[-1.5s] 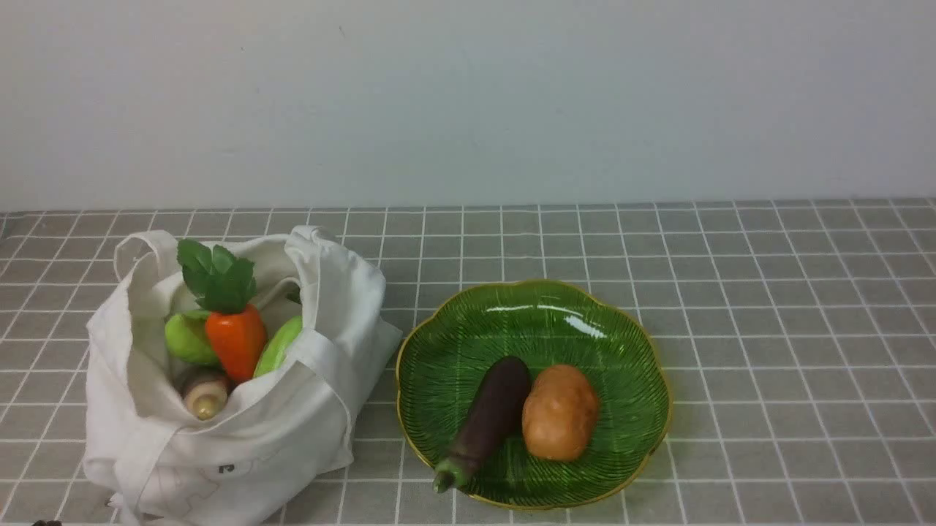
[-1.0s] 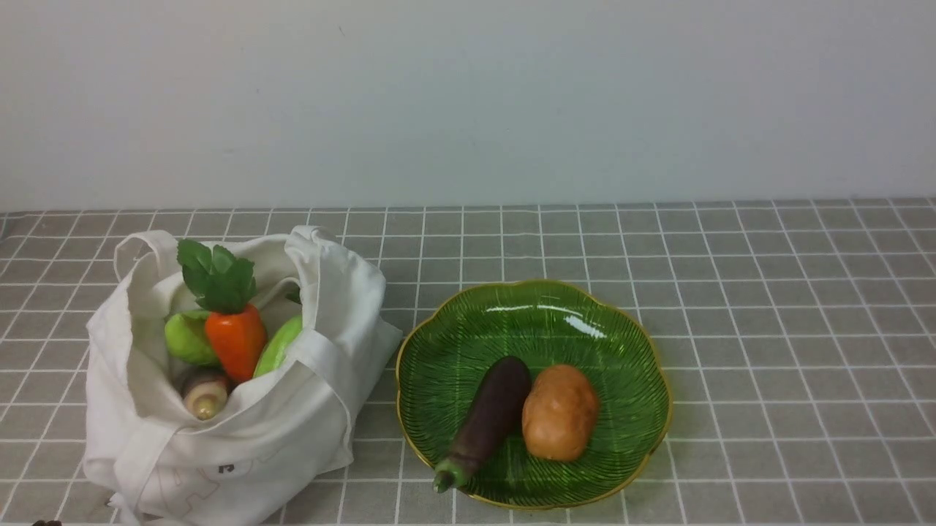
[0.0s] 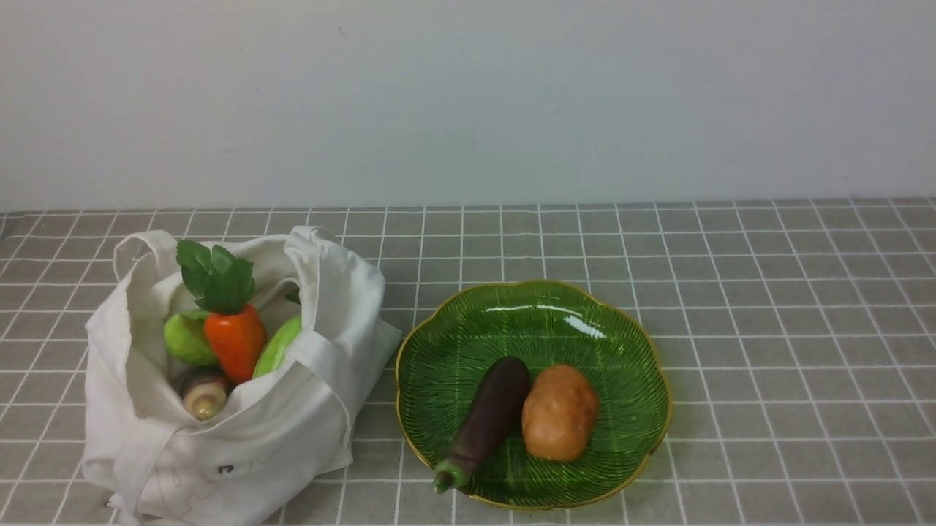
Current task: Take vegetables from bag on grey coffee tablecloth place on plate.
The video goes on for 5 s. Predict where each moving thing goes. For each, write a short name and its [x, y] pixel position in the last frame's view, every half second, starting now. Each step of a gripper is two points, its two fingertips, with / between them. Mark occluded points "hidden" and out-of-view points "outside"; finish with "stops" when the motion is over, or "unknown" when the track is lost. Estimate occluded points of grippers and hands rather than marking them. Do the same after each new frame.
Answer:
orange carrot with green leaves: [228, 317] [228, 317] [228, 317] [232, 318] [229, 314] [238, 196] [302, 160] [395, 227] [489, 293] [519, 316] [534, 327]
robot's left gripper: outside outside [194, 329]/[194, 329] [204, 297]/[249, 312] [245, 291]/[281, 300] [204, 168]/[219, 174] [383, 54]/[396, 62] [525, 217]/[537, 226] [513, 259]/[542, 288] [449, 177]/[507, 223] [428, 93]/[460, 113]

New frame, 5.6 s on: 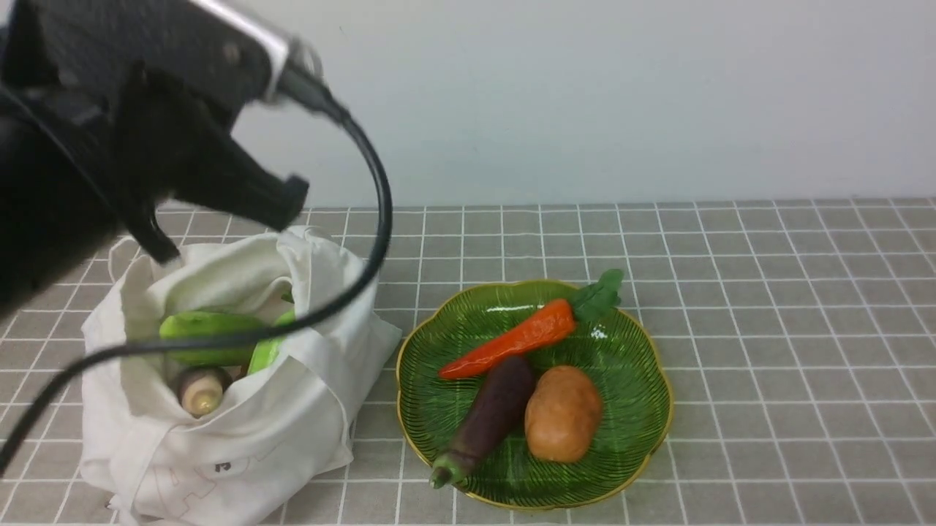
robot's left gripper: [253, 66]/[253, 66] [226, 132]/[226, 132] [503, 238]/[503, 239] [238, 363]/[239, 363] outside outside outside outside stops

